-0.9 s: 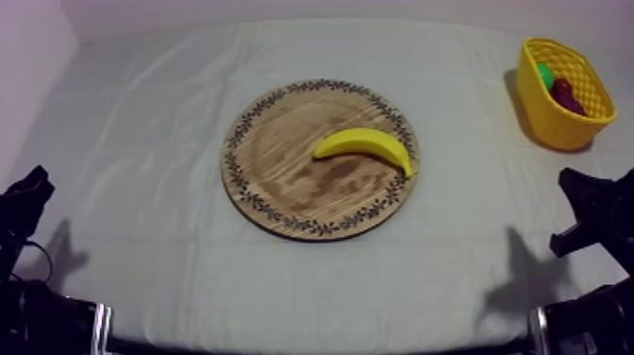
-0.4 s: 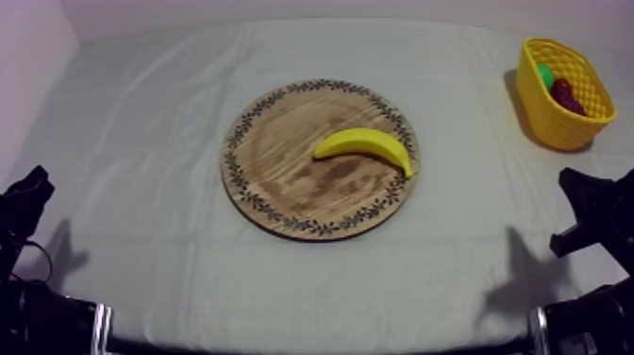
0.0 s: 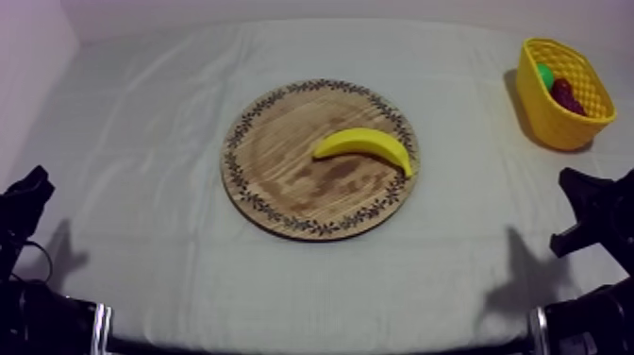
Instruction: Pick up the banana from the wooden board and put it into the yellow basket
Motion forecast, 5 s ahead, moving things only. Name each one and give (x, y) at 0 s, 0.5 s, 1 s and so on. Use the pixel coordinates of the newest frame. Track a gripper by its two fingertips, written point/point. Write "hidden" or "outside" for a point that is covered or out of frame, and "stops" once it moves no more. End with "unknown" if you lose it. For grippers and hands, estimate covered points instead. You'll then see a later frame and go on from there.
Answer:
yellow banana: (365, 146) (365, 146) (365, 146) (365, 146) (365, 146) (365, 146) (365, 146) (365, 146) (365, 146) (365, 146) (376, 124)
robot's right gripper: (556, 175)/(557, 175) (556, 175)/(557, 175) (556, 161)/(557, 161) (583, 87)/(583, 87) (488, 14)/(489, 13) (390, 42)/(396, 35) (360, 103)/(385, 61) (346, 145)/(370, 101) (350, 162)/(372, 122) (356, 165)/(370, 138) (368, 150)/(378, 132)

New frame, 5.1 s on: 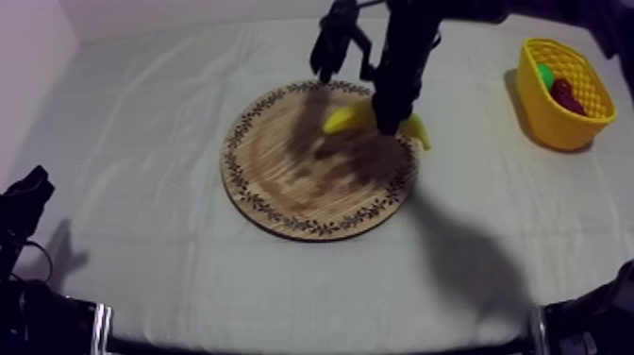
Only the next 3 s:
yellow banana: (379, 119) (461, 35) (550, 11) (554, 87) (552, 97) stops
robot's right gripper: (372, 137)/(383, 119) (449, 60)/(467, 49) (530, 26)/(549, 27) (549, 36)/(584, 42) (557, 19)/(591, 24) (586, 29)/(590, 30) (582, 107)/(582, 107)

